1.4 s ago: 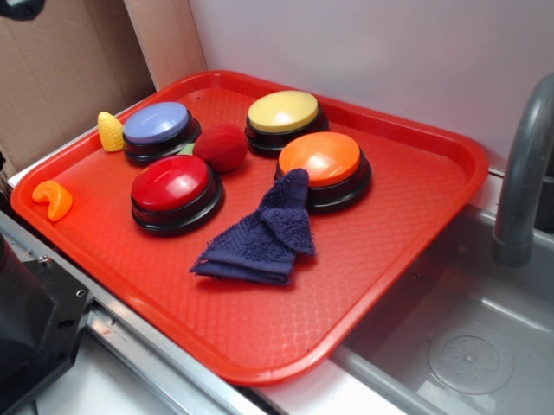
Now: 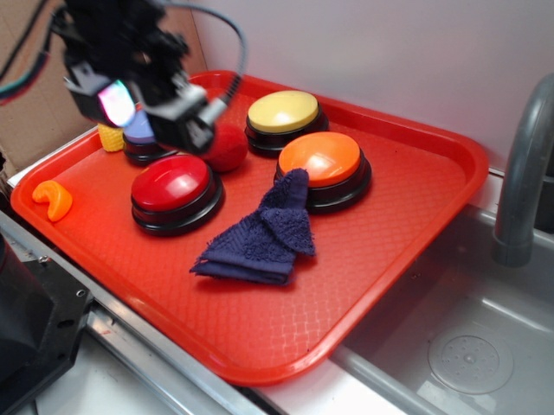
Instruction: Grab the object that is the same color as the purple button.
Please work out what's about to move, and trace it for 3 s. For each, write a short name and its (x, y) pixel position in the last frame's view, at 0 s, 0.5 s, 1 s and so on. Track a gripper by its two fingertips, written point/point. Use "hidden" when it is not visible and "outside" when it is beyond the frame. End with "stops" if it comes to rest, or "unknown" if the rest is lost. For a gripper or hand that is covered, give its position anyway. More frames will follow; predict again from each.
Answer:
dark purple cloth: (261, 237) (262, 237) (262, 238) (262, 240) (259, 242) (219, 198) (181, 144)
robot's right gripper: (128, 127)/(190, 143) (189, 194)/(257, 210) (218, 234)/(282, 249) (240, 247)/(288, 260) (244, 259)/(270, 267) (217, 206)/(237, 214) (146, 109)/(165, 116)

